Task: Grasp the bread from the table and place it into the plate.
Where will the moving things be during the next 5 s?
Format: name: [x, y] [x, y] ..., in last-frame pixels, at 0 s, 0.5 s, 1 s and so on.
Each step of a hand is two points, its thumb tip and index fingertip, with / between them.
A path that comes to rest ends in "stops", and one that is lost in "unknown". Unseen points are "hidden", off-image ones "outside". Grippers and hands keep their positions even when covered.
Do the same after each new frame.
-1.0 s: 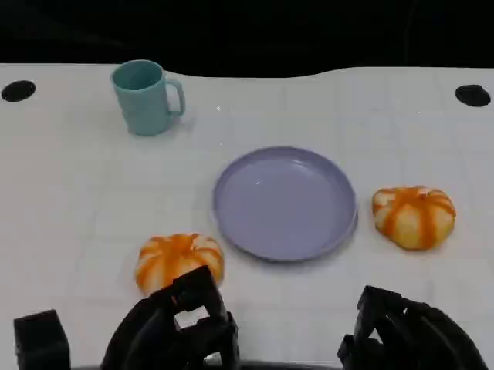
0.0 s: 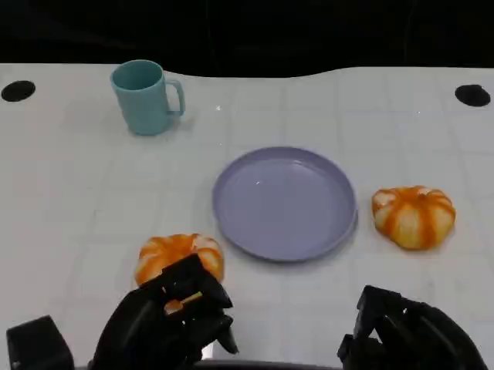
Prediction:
orange-striped bread bun: [180, 267] [180, 267] [180, 267] [180, 267] [181, 266] [182, 264] [184, 258] [192, 236] [204, 201] [217, 166] [253, 159]
left robot hand: [234, 351]/[229, 305] [216, 334]/[225, 271] [199, 317]/[221, 236] [189, 304]/[215, 218] [189, 298]/[207, 225] [188, 288]/[201, 230] [186, 283]/[199, 236] [191, 268]/[202, 223] [200, 236]/[212, 194] [209, 204]/[222, 166] [240, 196]/[253, 157]
right robot hand: [347, 365]/[359, 340] [345, 365]/[355, 339] [343, 365]/[351, 338] [342, 365]/[349, 338] [342, 365]/[349, 338] [342, 365]/[349, 338] [343, 366]/[350, 339] stops

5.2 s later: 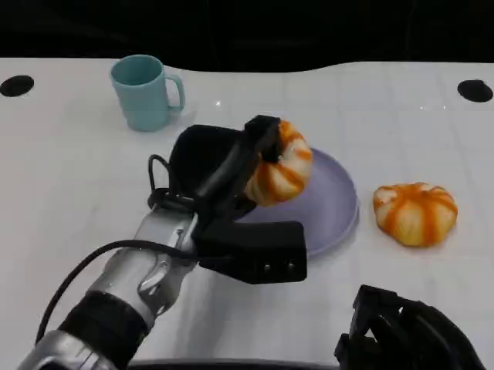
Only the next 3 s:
orange-striped bread bun: [273, 163] [279, 190] [295, 215] stops
left robot hand: [258, 199]/[272, 160] [253, 214]/[282, 175] [249, 214]/[284, 160] [253, 224]/[283, 162] [260, 260]/[268, 200] [249, 308]/[249, 257] [237, 356]/[229, 314]

